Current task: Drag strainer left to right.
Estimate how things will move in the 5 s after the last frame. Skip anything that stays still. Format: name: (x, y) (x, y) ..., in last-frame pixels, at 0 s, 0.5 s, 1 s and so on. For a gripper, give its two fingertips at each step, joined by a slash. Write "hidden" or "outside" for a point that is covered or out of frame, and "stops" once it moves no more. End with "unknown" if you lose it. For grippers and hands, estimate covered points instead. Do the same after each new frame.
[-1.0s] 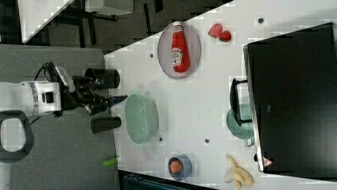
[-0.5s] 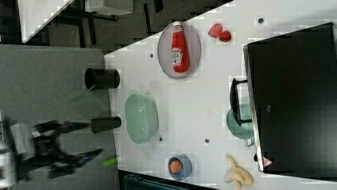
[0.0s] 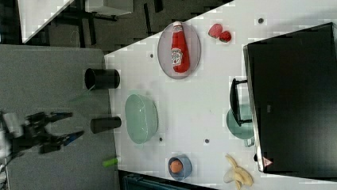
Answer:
green oval strainer: (141, 119) (141, 119) (141, 119) (141, 118) (142, 118) (146, 117) (151, 116) (162, 114) (174, 113) (186, 112) (197, 111)
black robot gripper: (73, 114)/(84, 132) (97, 114)/(104, 132) (121, 114)/(124, 132) (135, 109)/(136, 128) (143, 106)/(145, 125) (148, 104)/(150, 126) (153, 103)/(155, 126) (164, 99)/(166, 124) (177, 97)/(179, 124) (191, 96)/(192, 123) (202, 95)/(203, 122)

